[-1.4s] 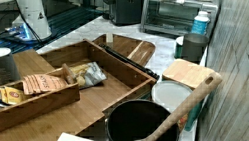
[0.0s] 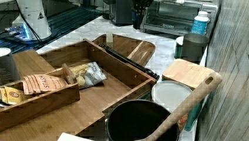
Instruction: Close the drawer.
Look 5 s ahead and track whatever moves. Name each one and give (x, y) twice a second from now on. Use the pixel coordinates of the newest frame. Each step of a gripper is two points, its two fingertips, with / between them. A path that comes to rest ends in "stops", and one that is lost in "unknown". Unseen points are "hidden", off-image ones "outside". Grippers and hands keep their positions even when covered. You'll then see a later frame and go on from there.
wooden drawer with black handle: (95, 74) (95, 74) (95, 74) (95, 74) (95, 74) (81, 81) (66, 88) (44, 99) (39, 102) stops
black robot gripper: (135, 28)/(138, 29) (136, 43)/(139, 44) (137, 58)/(140, 59) (136, 64)/(139, 65) (135, 65)/(138, 66) (122, 71)/(126, 72) (110, 78)/(113, 79) (91, 88)/(95, 90) (87, 91)/(90, 93) stops

